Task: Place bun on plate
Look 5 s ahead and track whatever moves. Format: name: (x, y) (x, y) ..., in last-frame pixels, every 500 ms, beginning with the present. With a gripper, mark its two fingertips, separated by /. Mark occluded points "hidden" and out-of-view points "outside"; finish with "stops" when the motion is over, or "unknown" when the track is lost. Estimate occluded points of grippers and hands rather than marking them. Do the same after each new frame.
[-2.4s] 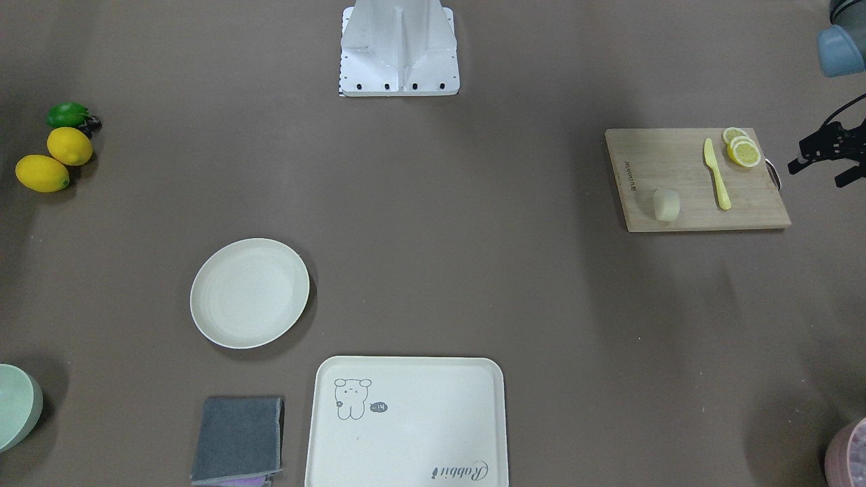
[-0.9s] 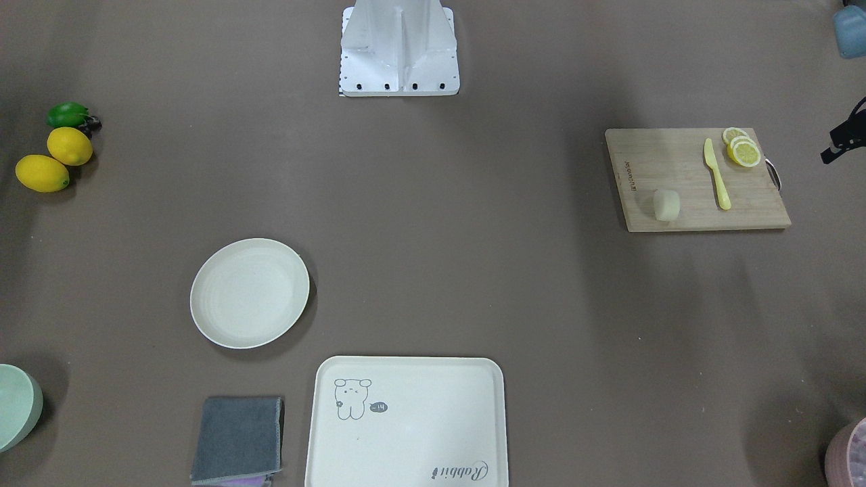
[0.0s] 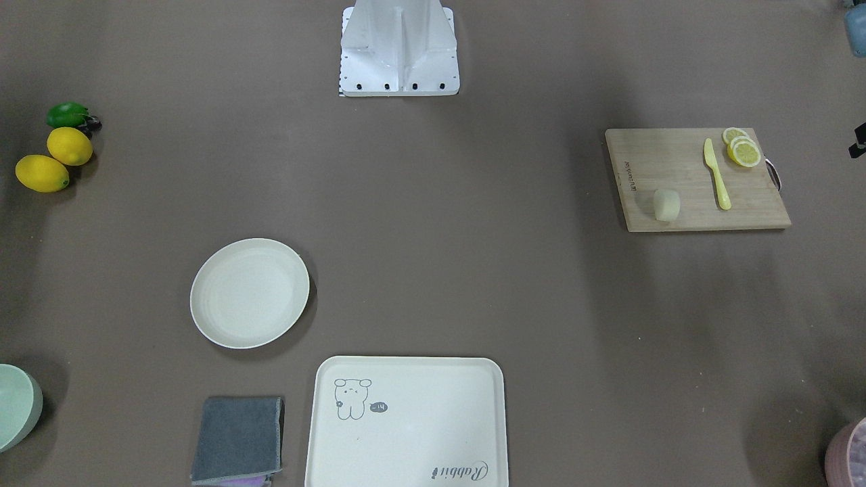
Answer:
round cream plate: (249, 292) (249, 292) (249, 292) (249, 292) (249, 292) (249, 292) (249, 292) (259, 288) (304, 269) (348, 251) (382, 236)
robot's left gripper: outside/(854, 154) outside/(851, 153) outside/(850, 150) outside/(849, 150) outside/(846, 152) outside/(846, 153) outside/(846, 153) outside/(843, 154) (849, 171)/(801, 173) (771, 188)/(729, 193) (708, 204)/(666, 208)
robot's right gripper: outside outside outside outside (100, 257)/(47, 275) (191, 273)/(147, 285) (210, 288)/(174, 297) (208, 291)/(189, 296) (229, 289)/(226, 290) (289, 264)/(287, 264) (333, 234)/(331, 234)

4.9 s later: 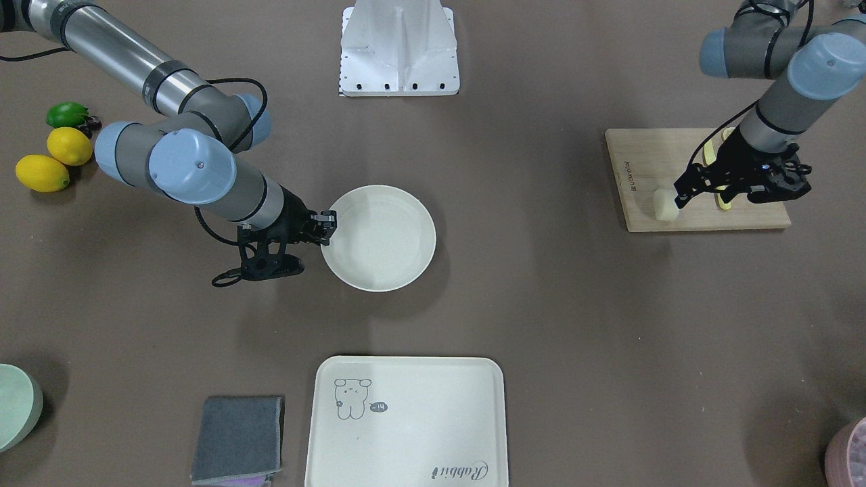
round cream plate: (379, 238) (389, 229) (398, 221) (407, 212) stops
pale bun: (666, 204) (663, 206) (661, 207) (654, 208) (564, 202) (474, 196) (416, 198) stops
robot's left gripper: (722, 201)/(680, 205) (690, 210)/(649, 214) (672, 210)/(642, 212) (656, 210)/(649, 210) (584, 207)/(580, 208) (472, 198)/(469, 199) (415, 198)/(409, 200) (417, 202)/(404, 205) (420, 201)/(407, 205) (426, 199)/(401, 205) (475, 195)/(428, 201)
robot's right gripper: (324, 241)/(322, 241) (346, 222)/(344, 222) (353, 216)/(351, 217) (370, 208)/(348, 214) (352, 224)/(307, 233) (284, 253)/(237, 261) (257, 259)/(211, 266) (245, 259)/(199, 266) (243, 259)/(197, 265) (245, 258)/(199, 265) (190, 264)/(141, 272)

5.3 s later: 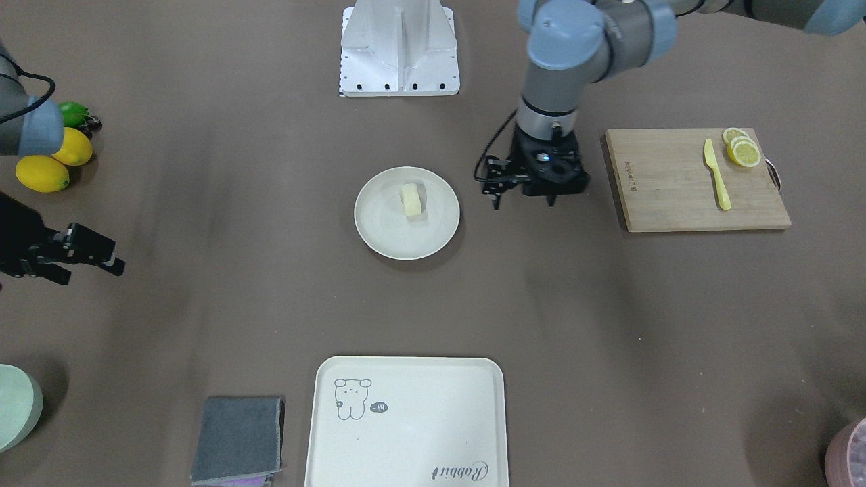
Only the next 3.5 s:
robot's left gripper: (567, 206)/(516, 208) (802, 194)/(745, 188) outside/(852, 156) outside outside stops
robot's right gripper: (107, 270)/(55, 280) outside outside outside outside outside outside outside

